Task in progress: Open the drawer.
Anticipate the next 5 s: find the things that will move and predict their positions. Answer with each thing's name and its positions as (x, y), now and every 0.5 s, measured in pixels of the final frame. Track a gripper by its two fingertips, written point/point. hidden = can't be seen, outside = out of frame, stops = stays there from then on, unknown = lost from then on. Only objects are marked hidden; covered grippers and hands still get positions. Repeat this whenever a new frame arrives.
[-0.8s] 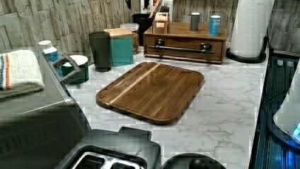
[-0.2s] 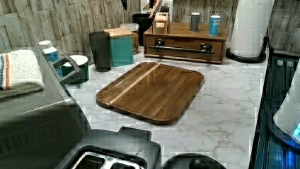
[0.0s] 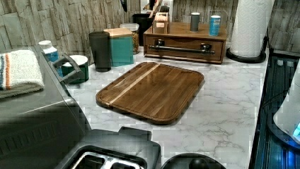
black robot gripper: (126, 11)/(151, 10) (137, 20)/(157, 17) (147, 21)/(168, 15) (157, 21)/(178, 12) (167, 22)/(188, 10) (171, 25)/(193, 14) (174, 35)/(196, 24) (177, 44)/(199, 34) (177, 51)/(199, 43) (177, 53)/(197, 45) (176, 59)/(190, 49)

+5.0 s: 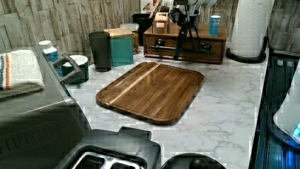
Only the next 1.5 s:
wooden drawer with metal bar handle: (184, 47) (184, 47) (183, 49) (181, 53)
black robot gripper: (176, 59)/(190, 49) (179, 64)/(184, 53) (177, 67)/(181, 56) (172, 71)/(178, 60)

